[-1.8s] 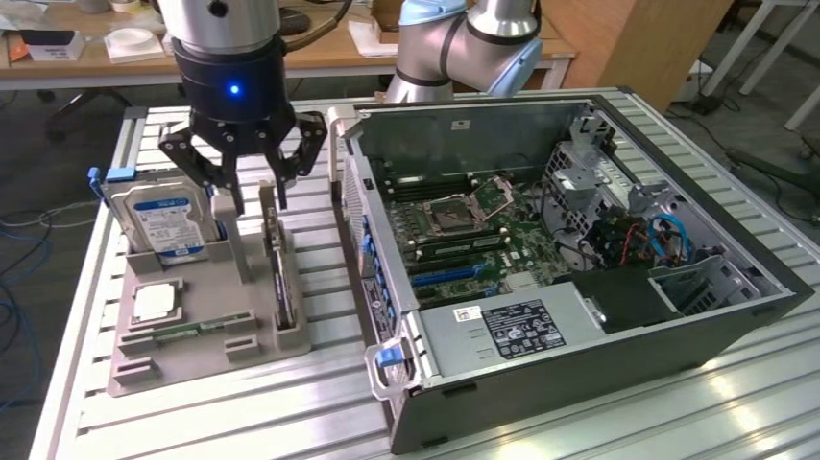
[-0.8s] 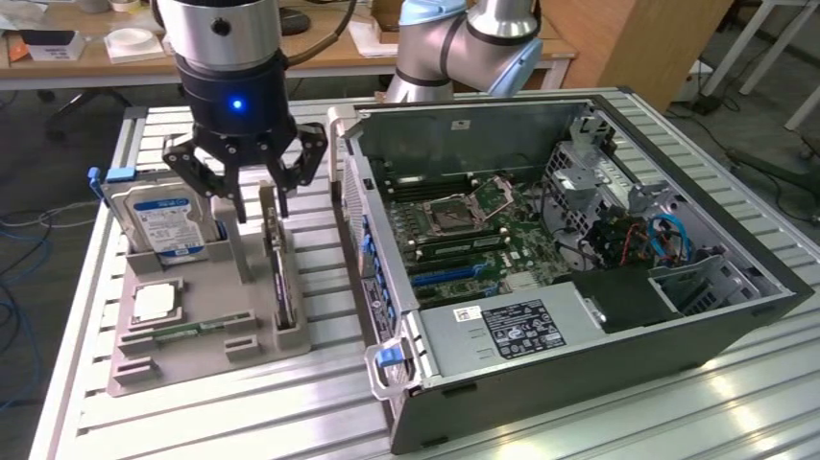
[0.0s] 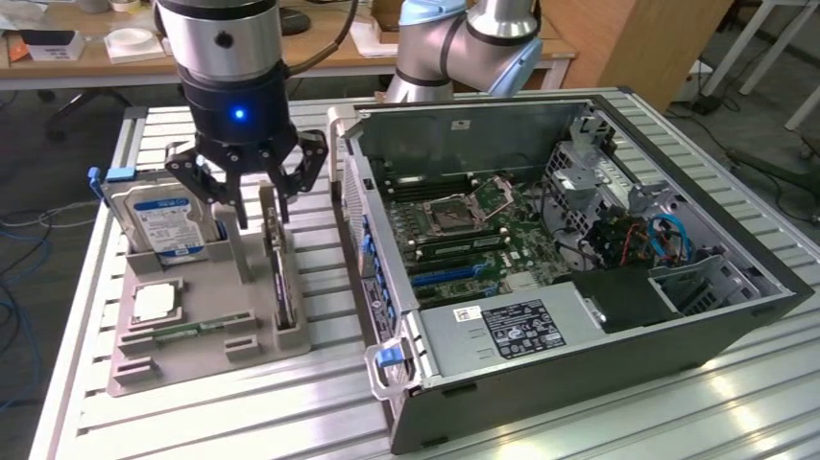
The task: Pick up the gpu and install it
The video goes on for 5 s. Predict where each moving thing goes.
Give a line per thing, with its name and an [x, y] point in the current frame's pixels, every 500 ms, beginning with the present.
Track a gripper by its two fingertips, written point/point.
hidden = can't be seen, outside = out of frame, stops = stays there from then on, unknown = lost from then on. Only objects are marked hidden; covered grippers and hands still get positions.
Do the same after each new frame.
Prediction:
gripper: [284, 222]/[247, 228] [284, 225]/[247, 231] [285, 228]/[248, 233] [285, 230]/[249, 235] [286, 231]/[249, 237] [286, 231]/[249, 237] [286, 233]/[250, 239] [286, 236]/[250, 241] stops

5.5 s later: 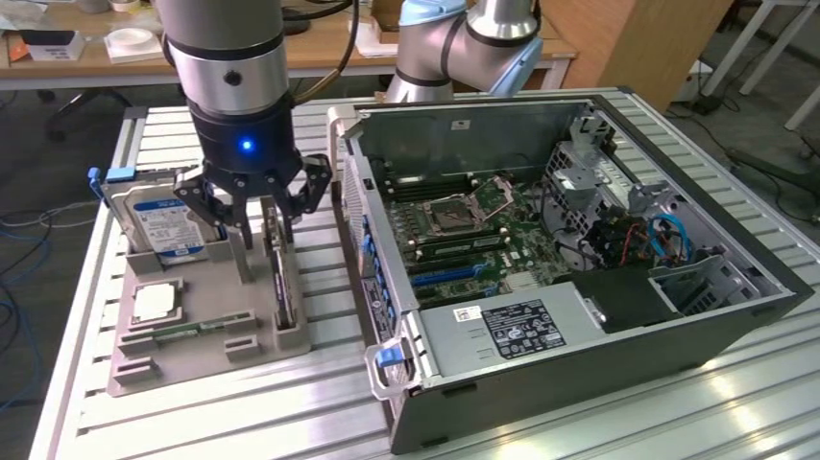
gripper: [288, 241]/[252, 247] [288, 242]/[252, 248] [289, 243]/[253, 249] [290, 245]/[255, 250] [291, 248]/[255, 253] [292, 251]/[256, 257] [292, 254]/[257, 259] [292, 256]/[257, 262] [293, 259]/[258, 265] stops

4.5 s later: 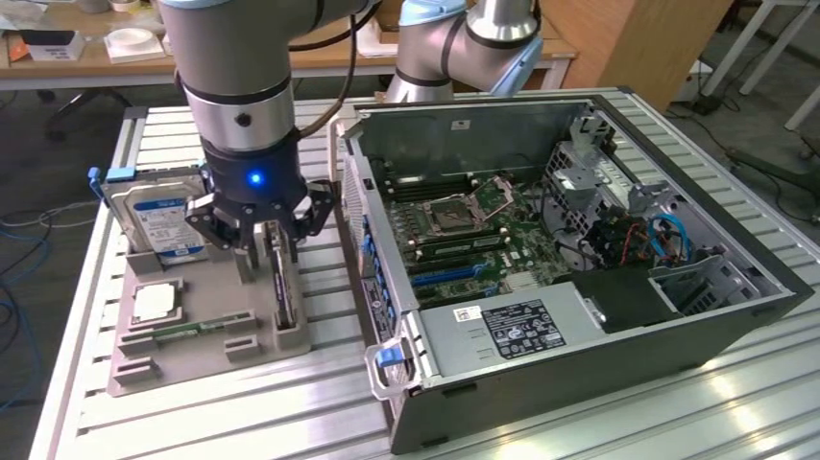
gripper: [293, 261]/[259, 267] [293, 263]/[259, 269] [294, 265]/[260, 271] [294, 267]/[260, 273] [294, 269]/[260, 274] [294, 270]/[261, 276] [295, 273]/[261, 278] stops

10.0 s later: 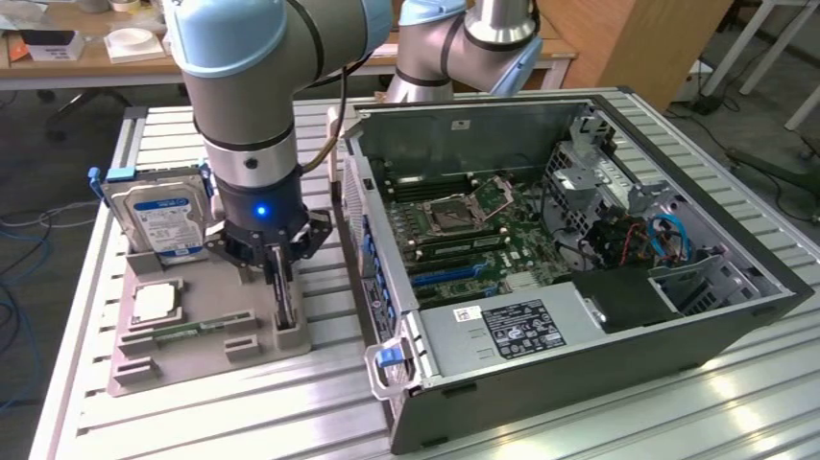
slim graphics card: [278, 270] [278, 270] [278, 269] [278, 269] [278, 268] [278, 265] [277, 262] [277, 259] [276, 257] stops
gripper: [289, 280]/[271, 282] [287, 280]/[273, 282] [287, 280]/[273, 282] [287, 280]/[273, 282] [287, 278]/[273, 280] [287, 276]/[272, 278] [286, 273]/[272, 276] [285, 269]/[271, 271] [285, 267]/[270, 269] stops

